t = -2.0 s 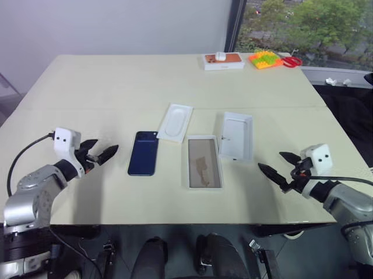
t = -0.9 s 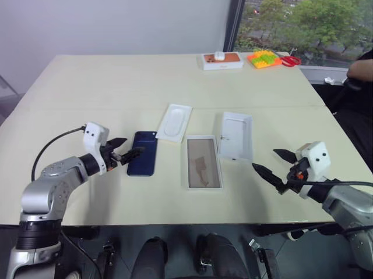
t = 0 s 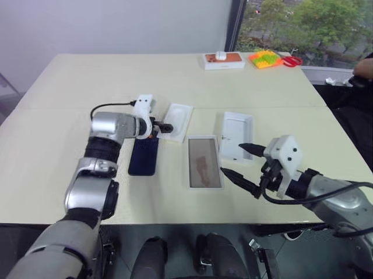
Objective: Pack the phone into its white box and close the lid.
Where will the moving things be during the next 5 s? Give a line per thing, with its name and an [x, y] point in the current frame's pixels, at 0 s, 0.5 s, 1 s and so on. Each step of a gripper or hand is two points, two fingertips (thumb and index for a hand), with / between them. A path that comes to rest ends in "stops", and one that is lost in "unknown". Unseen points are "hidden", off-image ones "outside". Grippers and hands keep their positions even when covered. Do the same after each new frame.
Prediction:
white insert tray: [175, 123] [177, 122] [175, 115] [176, 120] [191, 145] [202, 159] [207, 159] [206, 161] stops
left gripper: [173, 128]/[160, 124] [182, 124]/[171, 124] [172, 118]/[166, 119] [166, 123]/[163, 124] [182, 145]/[179, 147] [194, 158]/[191, 160] [197, 158]/[194, 160] [201, 156]/[192, 159] [170, 144]/[158, 133] [167, 175]/[163, 156] [166, 175]/[161, 157]
right gripper: [220, 168]/[238, 145] [215, 170]/[234, 146] [217, 170]/[236, 147] [221, 170]/[241, 148] [231, 171]/[250, 149] [235, 173]/[254, 151] [233, 174]/[251, 151] [233, 172]/[251, 149] [222, 152]/[226, 147] [208, 157]/[210, 154] [206, 162]/[207, 159]

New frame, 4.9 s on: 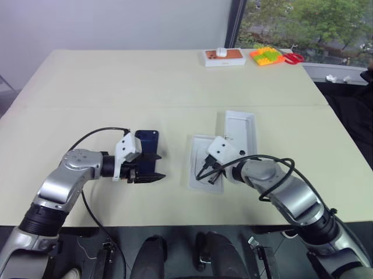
dark blue phone: [143, 153] [143, 153] [143, 153] [143, 153] [143, 153] [143, 153] [143, 153] [145, 154] [148, 155] [152, 154] [154, 154]
left gripper: [166, 176]/[162, 158] [164, 171]/[158, 154] [165, 171]/[159, 154] [165, 170]/[159, 154] [160, 166]/[153, 150] [152, 158]/[144, 148] [143, 151]/[135, 150] [149, 155]/[137, 156] [152, 158]/[139, 159] [150, 154]/[143, 160] [151, 151]/[145, 160]
right gripper: [205, 161]/[207, 159] [207, 164]/[209, 161] [206, 154]/[208, 152] [204, 152]/[206, 150] [204, 172]/[206, 170] [193, 169]/[195, 167] [175, 159]/[177, 157] [159, 160]/[160, 158] [157, 161]/[158, 159] [161, 159]/[162, 157] [163, 158]/[164, 156]

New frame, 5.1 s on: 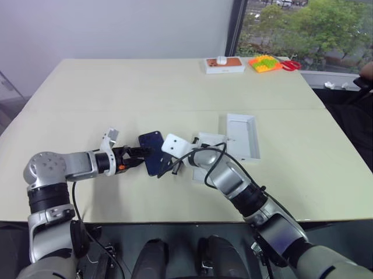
dark blue phone: [154, 153] [155, 152] [144, 151] [141, 152] [140, 153] [140, 153] [145, 148] [164, 147] [199, 153] [206, 158] [208, 160]
left gripper: [152, 151]/[145, 160] [156, 150]/[148, 158] [152, 150]/[145, 158] [151, 150]/[143, 157] [147, 151]/[139, 157] [143, 152]/[139, 155] [144, 148]/[141, 151] [161, 148]/[159, 151] [195, 153]/[192, 155] [202, 156]/[198, 158] [201, 157]/[196, 160]
right gripper: [163, 158]/[164, 156] [164, 159]/[165, 156] [154, 161]/[156, 159] [151, 163]/[152, 161] [155, 163]/[156, 161] [161, 161]/[162, 158] [176, 151]/[178, 149] [203, 147]/[204, 145] [223, 162]/[224, 160] [233, 170]/[234, 168] [235, 170]/[236, 168]

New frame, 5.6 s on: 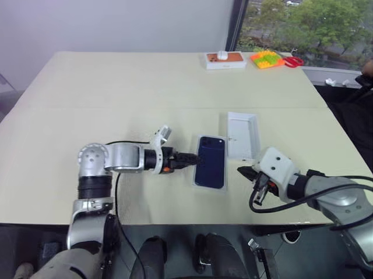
white insert tray: [210, 162] [211, 162] [213, 163] [214, 163] [215, 162] [216, 162] [218, 162] [218, 163] [214, 161] stops
dark blue phone: [210, 162] [211, 162] [213, 163] [214, 163] [215, 162] [216, 162] [218, 162] [218, 163] [214, 161] stops
white box base: [210, 163] [211, 164] [213, 164] [214, 164] [215, 163] [216, 163] [218, 164] [218, 164] [214, 163] stops
left gripper: [201, 159]/[195, 162] [191, 164]/[185, 158] [185, 164]/[179, 152] [185, 177]/[181, 160] [194, 198]/[194, 179] [194, 191]/[193, 179] [192, 179]/[192, 177] [197, 186]/[197, 184] [175, 180]/[174, 178] [163, 163]/[162, 161] [165, 162]/[165, 160]
right gripper: [237, 170]/[238, 168] [238, 165]/[240, 164] [241, 162]/[242, 160] [241, 168]/[242, 166] [239, 177]/[240, 176] [240, 177]/[241, 176] [240, 177]/[241, 176] [241, 174]/[244, 171] [240, 156]/[250, 149] [231, 127]/[241, 135] [231, 127]/[238, 133]

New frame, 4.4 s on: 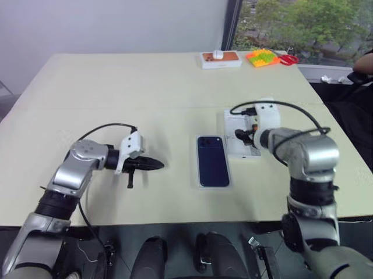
white box lid with phone picture: [242, 134] [244, 133] [248, 132] [252, 131] [196, 107] [178, 155] [178, 161] [193, 163] [198, 167] [199, 167] [203, 164]
left gripper: [164, 166]/[164, 164] [165, 162]/[164, 160] [167, 161]/[167, 160] [170, 160]/[170, 159] [156, 146]/[155, 144] [156, 142]/[156, 140] [171, 148]/[170, 147] [191, 167]/[190, 165] [188, 151]/[187, 149] [163, 177]/[163, 176] [183, 172]/[183, 170]
right gripper: [235, 132]/[244, 139] [231, 127]/[239, 134] [232, 128]/[237, 132] [232, 128]/[234, 130] [186, 105]/[190, 107] [171, 142]/[175, 145] [179, 137]/[185, 146] [216, 128]/[223, 134] [233, 146]/[245, 140] [228, 158]/[231, 156] [224, 162]/[225, 159]
human hand on the left: outside outside outside [301, 62]/[302, 56] [304, 68]/[300, 62] [307, 58]/[302, 55] [365, 65]/[358, 56] [368, 97]/[361, 92] [361, 100]/[354, 96] [368, 106]/[361, 103] [369, 103]/[362, 100]

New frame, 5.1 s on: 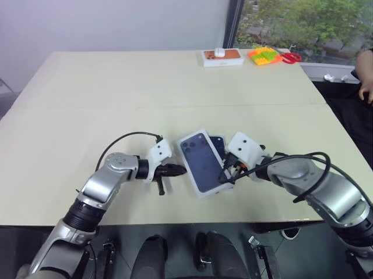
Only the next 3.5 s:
white box lid with phone picture: [204, 163] [210, 161] [214, 160] stops
left gripper: [187, 171]/[186, 169] [191, 165]/[190, 163] [196, 162]/[195, 160] [195, 160]/[194, 159] [194, 158]/[194, 156] [195, 158]/[194, 157] [197, 157]/[196, 156] [206, 137]/[205, 135]
right gripper: [223, 162]/[224, 160] [227, 160]/[229, 158] [232, 159]/[234, 158] [231, 158]/[233, 156] [230, 158]/[232, 156] [231, 159]/[233, 157] [230, 165]/[231, 163] [224, 176]/[225, 174]
human hand on the right: outside outside outside outside [360, 84]/[343, 87] [344, 110]/[337, 115] [341, 125]/[345, 132] [361, 156]/[368, 166]
human hand on the left: [369, 103]/[362, 99] outside outside outside [315, 59]/[304, 53] outside outside outside

